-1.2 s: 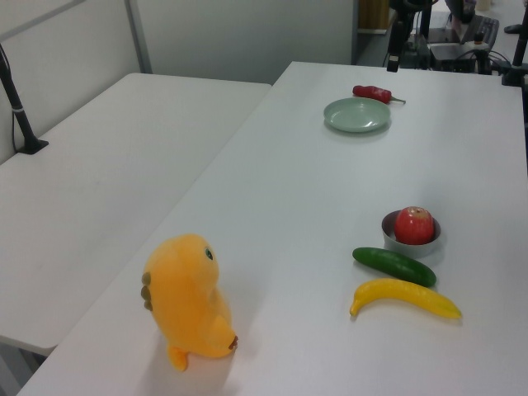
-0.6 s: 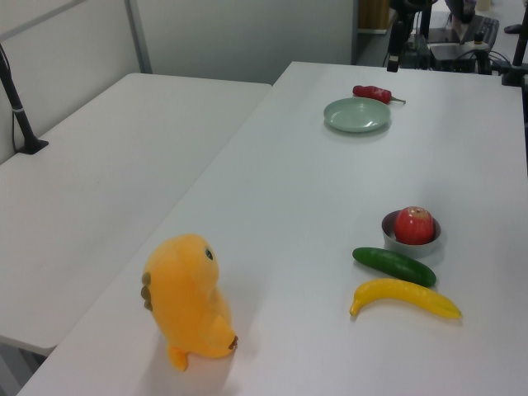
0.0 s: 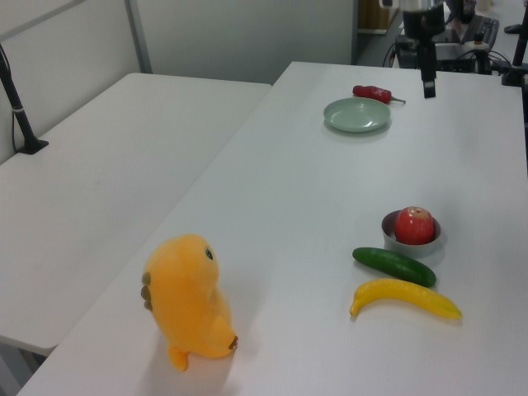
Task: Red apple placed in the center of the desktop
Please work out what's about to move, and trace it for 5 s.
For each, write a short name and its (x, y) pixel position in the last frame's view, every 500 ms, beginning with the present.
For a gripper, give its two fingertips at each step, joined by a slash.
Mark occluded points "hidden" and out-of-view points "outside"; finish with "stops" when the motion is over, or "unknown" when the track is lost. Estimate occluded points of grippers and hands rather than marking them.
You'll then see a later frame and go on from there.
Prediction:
red apple: (414, 226) (414, 226) (414, 226) (414, 226) (413, 226) (412, 226) (412, 225) (411, 221) (407, 211) (396, 186) (377, 160)
gripper: (429, 84)/(430, 99) (444, 135)/(454, 152) (432, 172)/(442, 192) (419, 199)/(425, 221) (419, 210)/(424, 227) (419, 211)/(424, 226) (419, 211)/(423, 226) (417, 207)/(422, 222) (417, 196)/(422, 211) (404, 174)/(407, 187) (388, 141)/(388, 152)

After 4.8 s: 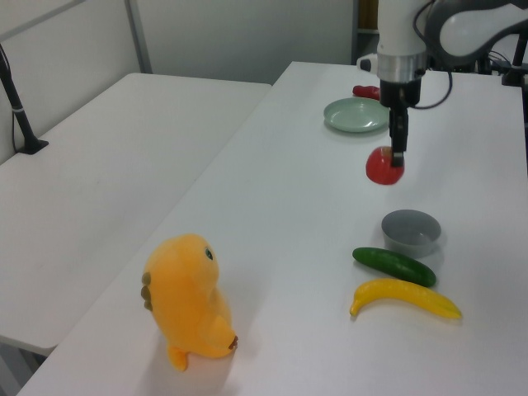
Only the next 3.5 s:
red apple: (385, 166) (364, 151) (348, 164) (345, 167) stops
gripper: (395, 152)/(396, 164) (375, 139)/(373, 150) (359, 155)/(356, 165) (358, 154)/(354, 167) (355, 142)/(350, 159) (375, 89)/(366, 104) (421, 47)/(410, 61) (413, 47)/(402, 59)

